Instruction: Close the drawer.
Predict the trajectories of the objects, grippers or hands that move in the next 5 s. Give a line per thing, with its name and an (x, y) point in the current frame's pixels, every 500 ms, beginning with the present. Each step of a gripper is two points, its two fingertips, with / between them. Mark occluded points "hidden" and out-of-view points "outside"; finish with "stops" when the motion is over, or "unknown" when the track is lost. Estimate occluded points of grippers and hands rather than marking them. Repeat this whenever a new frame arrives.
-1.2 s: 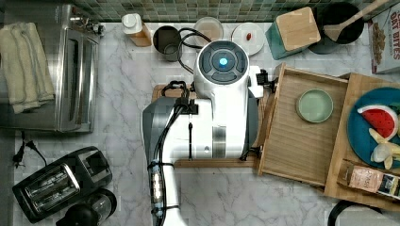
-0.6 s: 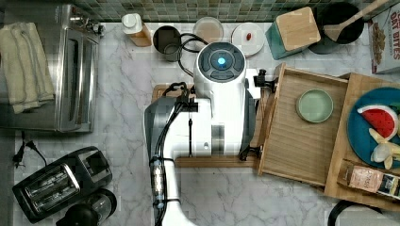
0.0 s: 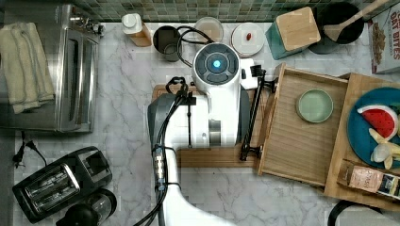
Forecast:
wooden drawer with black handle: (300, 125) (300, 125) (300, 125) (300, 125) (300, 125) (309, 127) (323, 130) (348, 135) (366, 139) stops
small green bowl: (314, 106) (314, 106) (314, 106) (314, 106) (314, 106) (323, 108) (335, 111) hidden hidden hidden hidden
gripper: (218, 92)/(213, 89) (227, 89)/(223, 87) (227, 94)/(222, 92) (229, 100)/(224, 98) (245, 102)/(240, 101) (262, 106)/(257, 105) (272, 108)/(267, 108) (301, 116)/(296, 116) (320, 119)/(315, 119) stops

